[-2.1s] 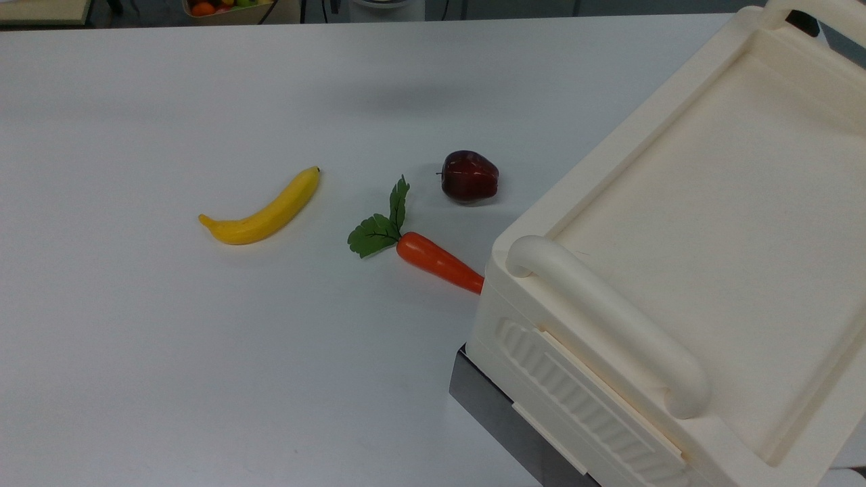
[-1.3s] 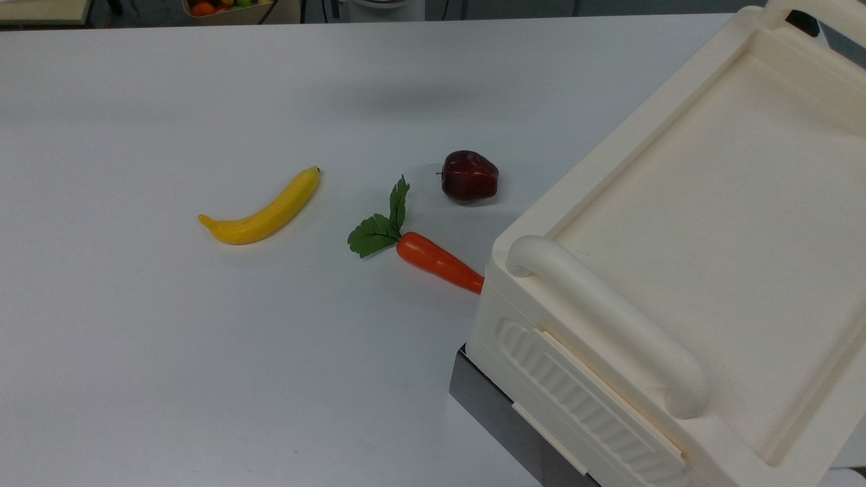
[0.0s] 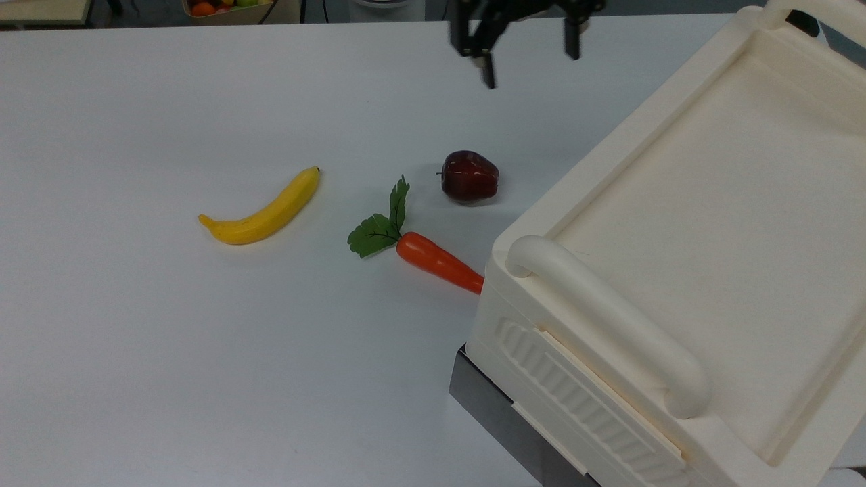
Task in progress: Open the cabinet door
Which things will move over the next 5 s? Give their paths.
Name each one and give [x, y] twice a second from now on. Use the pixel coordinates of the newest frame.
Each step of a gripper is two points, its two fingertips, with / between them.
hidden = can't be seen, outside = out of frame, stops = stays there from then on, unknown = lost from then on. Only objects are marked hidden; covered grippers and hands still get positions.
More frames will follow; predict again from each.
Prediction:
gripper: [502, 85]/[578, 58] [598, 105]/[660, 65] [626, 108]/[669, 69] [636, 110]/[662, 87] [648, 125]/[671, 106] [654, 122]/[670, 110] [645, 111]/[657, 102] [636, 94]/[654, 83] [623, 108]/[662, 84] [638, 124]/[663, 107] [644, 121]/[659, 111]

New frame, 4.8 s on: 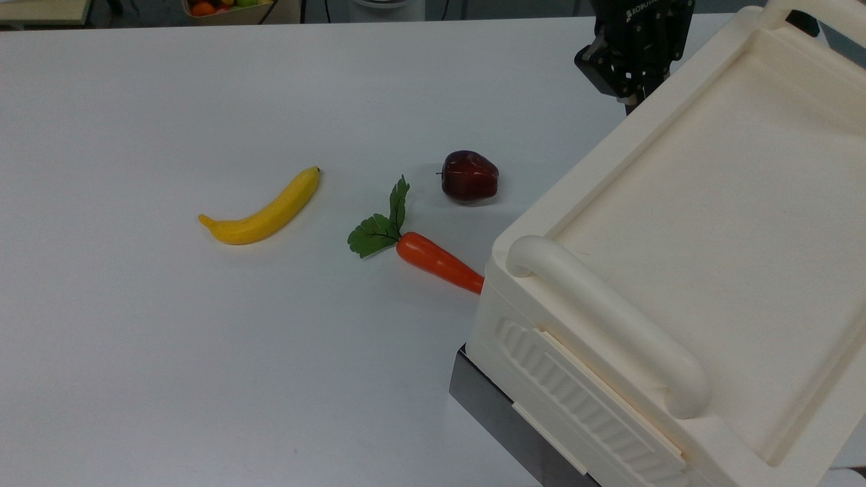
cream cabinet door with copper handle: hidden hidden hidden [579, 165] [554, 158] [521, 150] [508, 147] [498, 147] [480, 149] [433, 174] [383, 210]
gripper: [642, 122]/[661, 110] [654, 120]/[665, 112] [655, 118]/[663, 112] [627, 101]/[636, 95] [536, 76]/[563, 60] [467, 13]/outside outside [559, 39]/[641, 5] [530, 86]/[608, 61] [438, 102]/[519, 87] [343, 107]/[423, 103]

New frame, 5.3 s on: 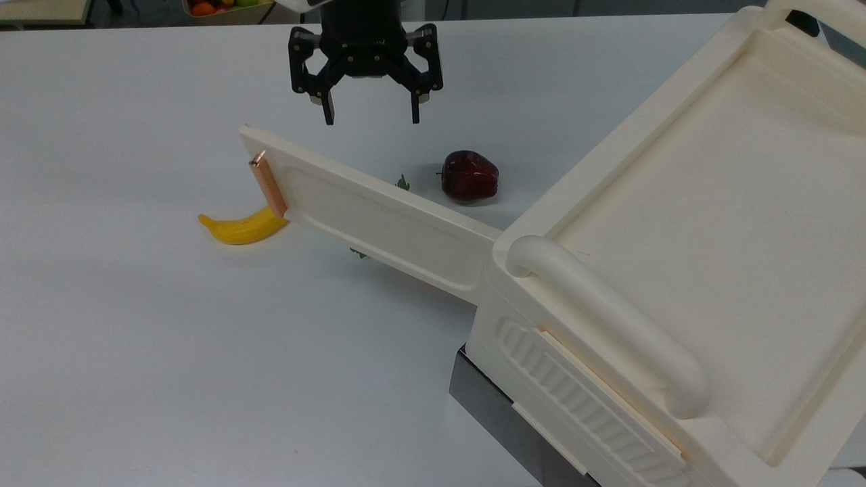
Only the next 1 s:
cream cabinet door with copper handle: [372, 219] [387, 204] [392, 199]
gripper: [337, 122]/[415, 121] [318, 109]/[390, 114] [281, 63]/[352, 72]

